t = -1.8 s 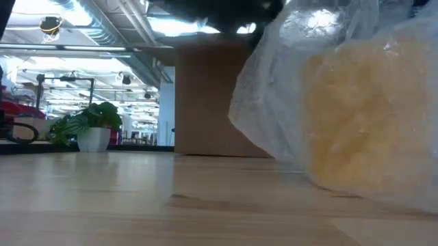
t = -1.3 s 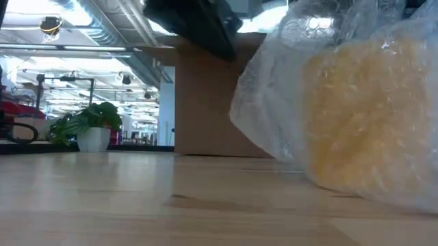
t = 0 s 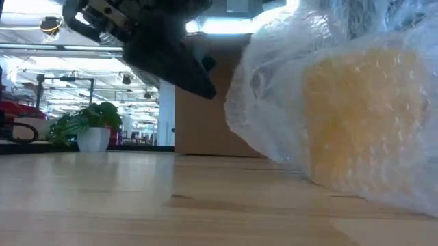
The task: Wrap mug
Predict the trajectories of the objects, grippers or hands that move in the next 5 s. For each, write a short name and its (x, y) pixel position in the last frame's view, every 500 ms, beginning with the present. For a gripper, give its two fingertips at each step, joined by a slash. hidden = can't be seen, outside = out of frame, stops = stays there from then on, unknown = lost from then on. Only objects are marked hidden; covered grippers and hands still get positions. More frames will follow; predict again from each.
clear bubble wrap: (342, 105) (346, 108) (343, 107) (340, 106) (340, 111) (342, 111) (348, 117) (351, 111) (354, 111) (351, 112) (344, 117)
left gripper: (213, 96)/(214, 64) (220, 104)/(219, 68) (217, 105)/(218, 69) (215, 105)/(216, 70) (220, 99)/(220, 66) (229, 94)/(224, 64) (242, 114)/(244, 109) (278, 70)/(279, 65) (327, 49)/(328, 45) (314, 49)/(313, 42) (248, 95)/(249, 87)
right gripper: (352, 38)/(363, 38) (356, 75)/(365, 75) (346, 61)/(356, 60) (335, 46)/(346, 44) (352, 72)/(362, 72) (349, 99)/(359, 99) stops

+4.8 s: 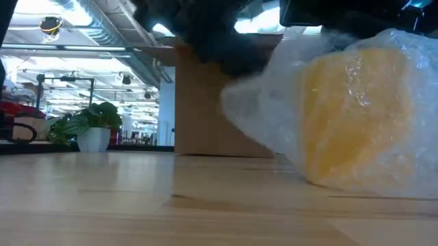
yellow mug: (358, 118) (358, 118) (358, 118) (359, 117) (355, 115) (353, 115) (358, 115) (357, 115) (356, 115) (351, 117) (346, 117)
clear bubble wrap: (344, 116) (345, 118) (346, 115) (348, 108) (348, 100) (343, 95) (339, 93) (341, 94) (342, 95) (344, 104) (348, 111)
left gripper: (264, 73)/(262, 63) (235, 116)/(239, 110) (253, 101)/(255, 95) (277, 67)/(278, 61) (296, 27)/(297, 23) (298, 15)/(300, 11) (299, 14)/(301, 10) (303, 19)/(304, 14) (304, 22)/(305, 17) (303, 29)/(303, 24) (287, 36)/(289, 26)
right gripper: (348, 98)/(357, 98) (348, 98)/(357, 98) (348, 98)/(357, 98) (349, 96)/(358, 96) (351, 76)/(361, 76) (327, 47)/(345, 45) (316, 36)/(335, 26) (318, 13)/(338, 8) (319, 6)/(340, 3) (329, 39)/(342, 36) (338, 88)/(348, 88)

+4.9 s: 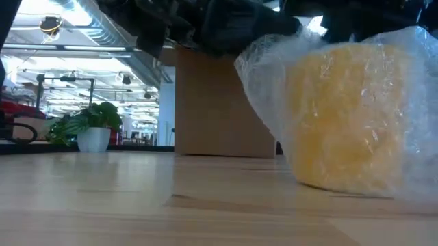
yellow mug: (346, 118) (344, 113) (343, 117) (359, 111) (365, 111) (370, 111) (373, 111) (375, 113) stops
clear bubble wrap: (348, 111) (348, 108) (350, 111) (359, 104) (359, 101) stops
left gripper: (300, 29)/(298, 24) (236, 61)/(250, 36) (260, 104)/(248, 77) (279, 70)/(264, 49) (284, 62)/(269, 46) (289, 44)/(275, 38) (293, 27)/(279, 28) (292, 30)/(277, 30) stops
right gripper: (337, 87)/(348, 87) (340, 94)/(350, 94) (339, 97)/(350, 97) (355, 89)/(365, 89) (356, 67)/(367, 67) (361, 63)/(372, 63) (368, 72)/(379, 72) (366, 58)/(377, 58) (353, 36)/(365, 36) stops

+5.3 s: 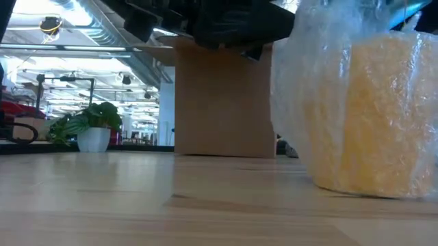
yellow mug: (373, 116) (371, 116) (369, 116) (368, 119) (365, 123) (359, 123) (350, 125) (335, 126) (324, 126) (316, 127) (318, 126)
clear bubble wrap: (360, 99) (357, 103) (355, 105) (358, 108) (363, 113) (362, 116) (359, 120) (355, 124) (347, 124) (341, 124) (341, 123)
left gripper: (292, 32)/(277, 32) (290, 40)/(275, 37) (271, 61)/(263, 44) (245, 74)/(250, 48) (226, 78)/(241, 50) (226, 78)/(242, 50) (229, 82)/(241, 52) (229, 85)/(240, 53) (172, 118)/(208, 81) (145, 91)/(194, 56) (199, 25)/(205, 10)
right gripper: (353, 36)/(365, 36) (363, 70)/(374, 70) (367, 85)/(378, 85) (365, 97)/(376, 97) (359, 110)/(370, 110) (354, 115)/(365, 115) (346, 119)/(357, 119) (330, 121)/(340, 121) (321, 120)/(331, 120) (312, 120)/(321, 120) (315, 119)/(325, 119)

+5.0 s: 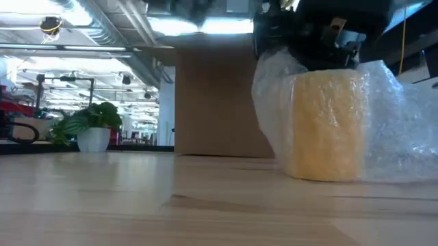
yellow mug: (322, 126) (289, 128) (301, 127) (298, 128) (297, 129) (298, 129) (296, 129) (294, 129) stops
clear bubble wrap: (344, 123) (309, 125) (320, 124) (319, 125) (316, 124) (313, 123) (313, 123) (311, 126) stops
right gripper: (318, 119)/(328, 119) (284, 121)/(292, 121) (295, 120)/(304, 120) (291, 121)/(300, 121) (289, 105)/(301, 102) (285, 80)/(303, 73) (291, 103)/(303, 100) (288, 118)/(299, 118) (292, 103)/(302, 100) (295, 87)/(305, 82) (293, 91)/(304, 86)

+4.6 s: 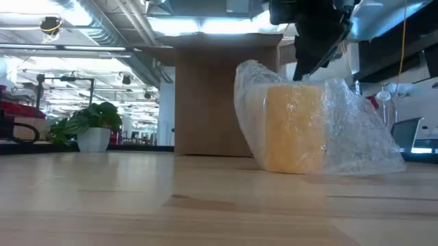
yellow mug: (291, 129) (291, 129) (291, 128) (285, 127) (283, 127) (282, 127) (281, 127) stops
clear bubble wrap: (310, 124) (310, 125) (309, 125) (302, 123) (300, 123) (298, 123) stops
right gripper: (296, 82)/(306, 77) (291, 98)/(302, 94) (285, 122)/(294, 121) (279, 107)/(289, 106) (278, 108)/(288, 106) (277, 109)/(288, 107) (274, 105)/(288, 102) (268, 81)/(293, 74) (260, 57)/(294, 55) (256, 52)/(289, 54) (257, 76)/(280, 76)

